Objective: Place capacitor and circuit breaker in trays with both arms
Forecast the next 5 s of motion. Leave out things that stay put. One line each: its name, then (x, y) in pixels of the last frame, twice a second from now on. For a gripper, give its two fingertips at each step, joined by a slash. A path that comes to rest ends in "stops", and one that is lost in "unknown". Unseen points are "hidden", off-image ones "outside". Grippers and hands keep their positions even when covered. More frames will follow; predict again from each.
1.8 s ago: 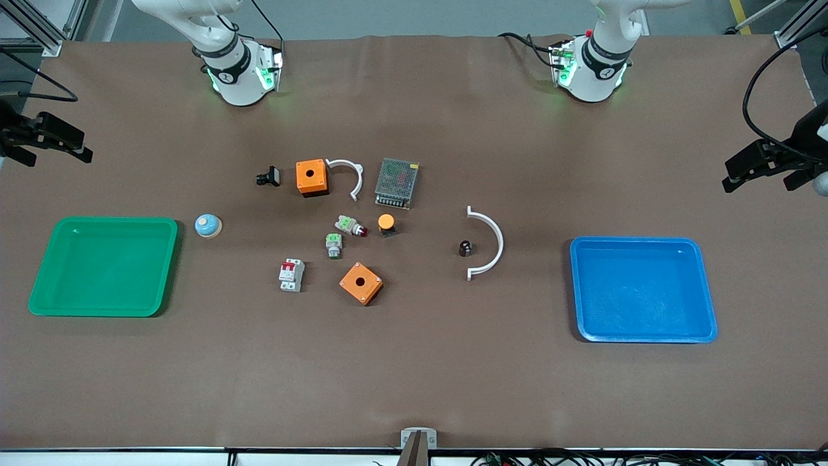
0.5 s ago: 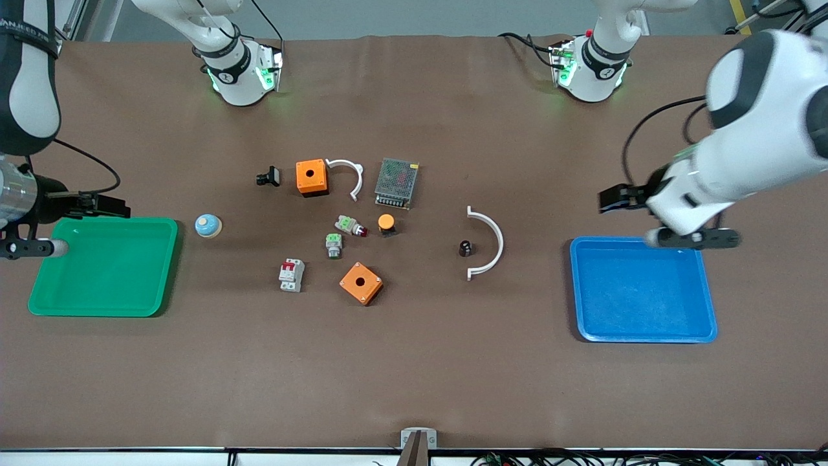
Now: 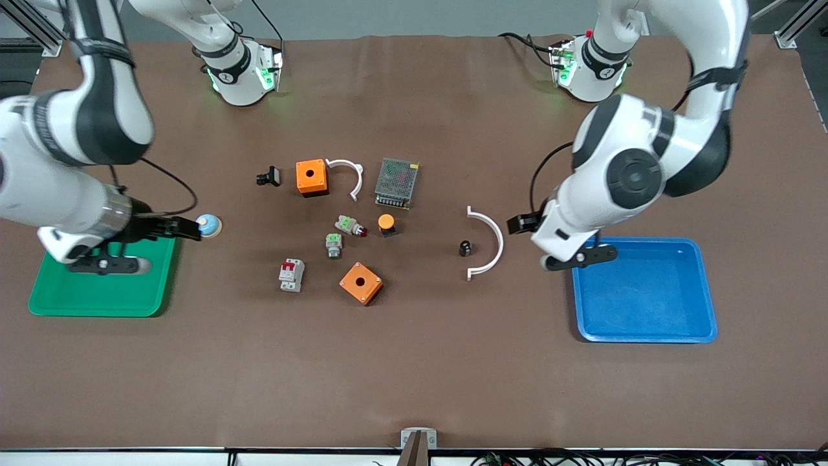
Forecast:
white circuit breaker with red switches: (291, 274) (291, 274) (291, 274) (291, 274) (290, 274) (212, 281) (134, 279) (103, 270) stops
robot's left gripper: (519, 229)/(559, 222) (481, 248)/(518, 240) (461, 258)/(495, 246) (447, 258)/(479, 245) (451, 253)/(479, 242) (454, 250)/(474, 242) (459, 248)/(471, 243) (463, 255)/(475, 251) (529, 257)/(543, 255) (618, 269)/(632, 268) (639, 288)/(653, 287)
robot's right gripper: (156, 235)/(197, 236) (238, 251)/(275, 253) (259, 270)/(294, 272) (271, 280)/(304, 281) (281, 278)/(301, 279) (242, 282)/(257, 283) (123, 281)/(139, 281) (101, 270)/(115, 271) (104, 268)/(118, 269) (99, 270)/(121, 270) (75, 278)/(110, 276)

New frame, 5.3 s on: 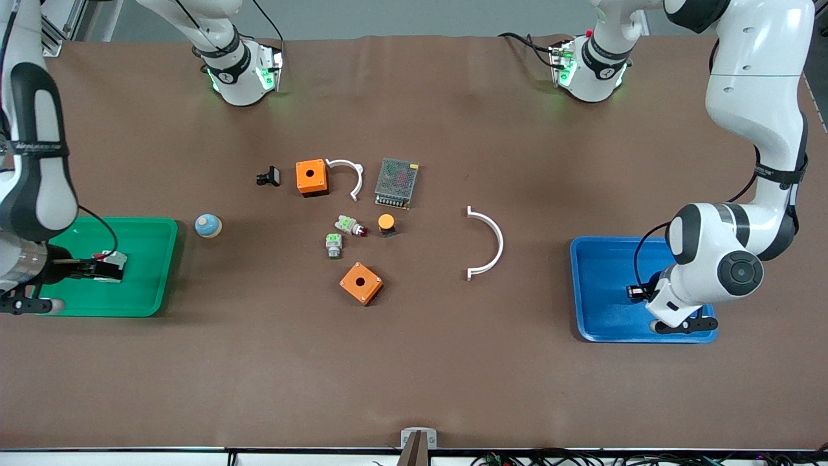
robot's left gripper: (634, 294)/(647, 293) (632, 293)/(645, 292) (631, 291)/(647, 289) (640, 280)/(678, 276) (658, 228)/(703, 224) (680, 180)/(730, 176) (688, 177)/(740, 174) (699, 177)/(754, 176) stops
robot's right gripper: (82, 274)/(120, 275) (93, 248)/(135, 247) (62, 214)/(110, 214) (61, 216)/(110, 215) (61, 223)/(109, 223) (51, 203)/(102, 202) (31, 175)/(85, 174) (38, 167)/(90, 165) (31, 156)/(84, 155) stops

